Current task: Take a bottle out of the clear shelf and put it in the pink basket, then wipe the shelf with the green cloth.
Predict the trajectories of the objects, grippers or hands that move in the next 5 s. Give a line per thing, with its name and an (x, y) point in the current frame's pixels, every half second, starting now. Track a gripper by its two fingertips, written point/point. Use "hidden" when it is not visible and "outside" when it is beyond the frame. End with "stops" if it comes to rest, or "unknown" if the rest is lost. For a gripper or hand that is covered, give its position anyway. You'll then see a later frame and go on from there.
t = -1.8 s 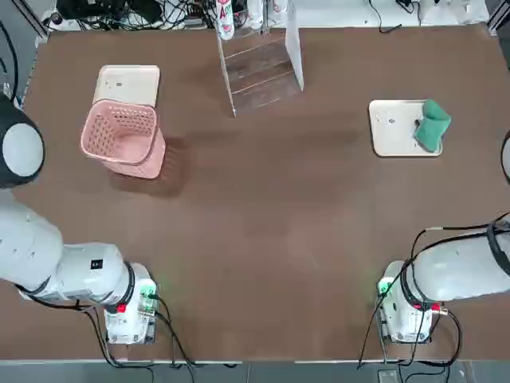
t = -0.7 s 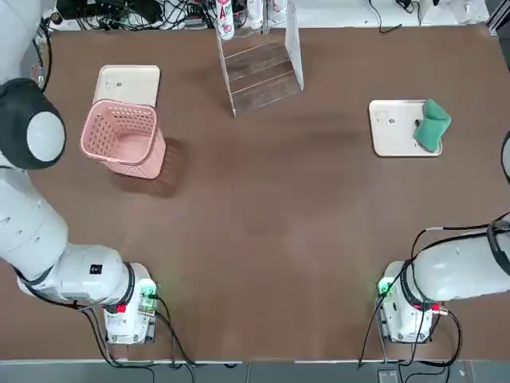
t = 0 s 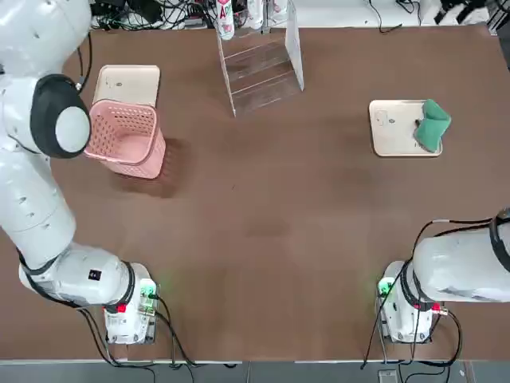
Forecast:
right gripper: (437, 22)/(459, 22) (453, 57)/(466, 56) (453, 81)/(462, 84) (450, 90)/(458, 95) (447, 99)/(454, 106) (445, 104)/(451, 113) (443, 106)/(448, 115) (440, 108)/(445, 115) (437, 110)/(441, 115) (436, 113)/(437, 115) (433, 113)/(435, 116)

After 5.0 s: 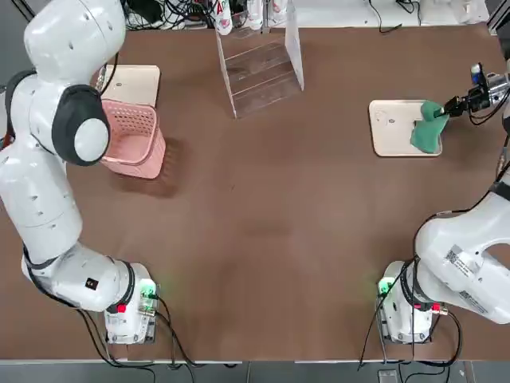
white bottle with pink cap: (221, 3) (189, 4) (150, 18) (108, 53) (106, 88) (113, 112) (115, 124) (117, 136) (119, 137) stops
green cloth: (429, 128) (422, 113) (412, 94) (398, 70) (390, 53) (390, 43) (362, 37) (334, 31) (300, 37) (278, 45) (269, 49)
left gripper: outside outside outside (91, 18)/(106, 16) (89, 58)/(103, 55) (97, 87)/(110, 83) (99, 100)/(112, 97) (101, 114)/(114, 111) (103, 116)/(116, 113) stops
right gripper: (433, 113)/(435, 116) (424, 95)/(425, 98) (412, 74)/(413, 76) (397, 48)/(398, 50) (387, 33)/(389, 35) (382, 26)/(384, 27) (356, 18)/(358, 20) (329, 10)/(331, 12) (296, 15)/(298, 17) (274, 22)/(276, 24) (264, 26)/(266, 28)

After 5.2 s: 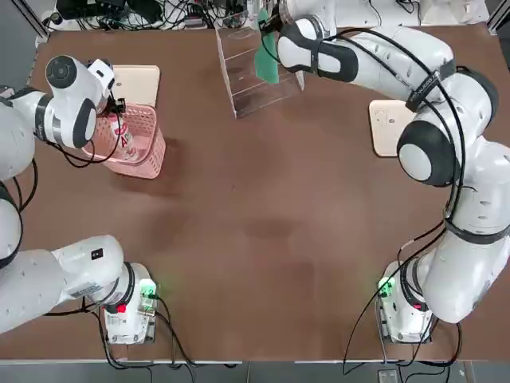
green cloth: (266, 50) (267, 41) (266, 40) (265, 38) (266, 36) (269, 32) (269, 35) (269, 37) (267, 36) (264, 38) (261, 39)
left gripper: (107, 118)/(120, 115) (107, 119)/(120, 116) (107, 119)/(120, 116) (107, 119)/(120, 116) (103, 118)/(122, 114) (99, 117)/(125, 113) (90, 93)/(118, 90) (96, 57)/(124, 53) (82, 19)/(113, 16) (76, 14)/(107, 11) outside
right gripper: (261, 27)/(262, 30) (261, 22)/(262, 24) (259, 26)/(260, 29) (258, 25)/(259, 27) (258, 23)/(260, 26) (262, 16)/(264, 18) (263, 24)/(265, 26) (263, 26)/(265, 29) (258, 25)/(260, 28) (253, 26)/(254, 28) (249, 27)/(250, 30)

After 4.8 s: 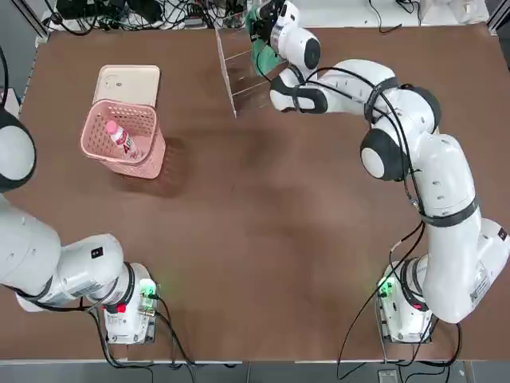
green cloth: (262, 39) (259, 40) (259, 40) (260, 39) (259, 41) (253, 44) (249, 47) (254, 44) (260, 42) (261, 42) (256, 44)

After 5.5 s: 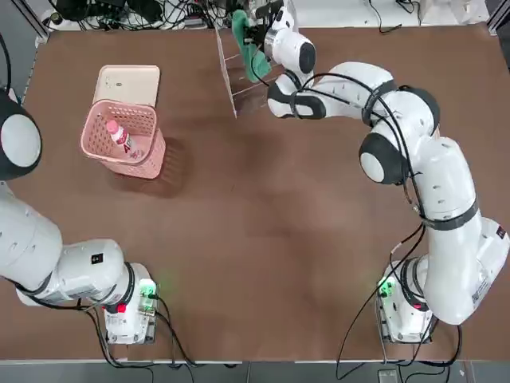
green cloth: (250, 46) (254, 56) (258, 65) (261, 74) (265, 72) (269, 71) (271, 71) (268, 75) (265, 78) (258, 82) (250, 86)
right gripper: (244, 34)/(245, 37) (249, 43)/(250, 46) (253, 52)/(255, 55) (258, 61)/(260, 64) (262, 58)/(263, 62) (265, 56)/(267, 60) (266, 57)/(268, 60) (264, 61)/(266, 65) (259, 66)/(260, 70) (250, 71)/(252, 74) (241, 75)/(243, 78)

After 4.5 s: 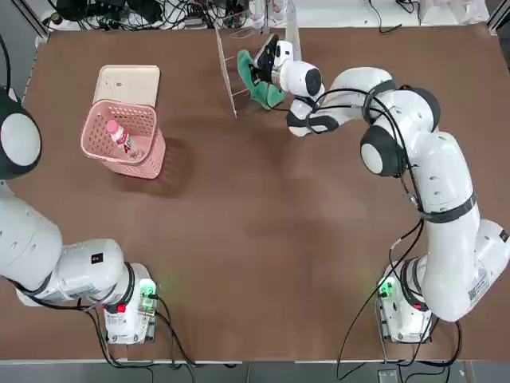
green cloth: (258, 82) (250, 86) (256, 78) (260, 77) (264, 76) (265, 78) (259, 83) (252, 86) (248, 88) (261, 76) (284, 61)
right gripper: (250, 71)/(252, 74) (241, 75)/(243, 78) (256, 64)/(257, 67) (258, 64)/(259, 67) (259, 64)/(261, 68) (258, 68)/(260, 72) (250, 75)/(252, 78) (243, 76)/(244, 79) (239, 77)/(241, 80) (258, 62)/(260, 66) (283, 46)/(285, 49)

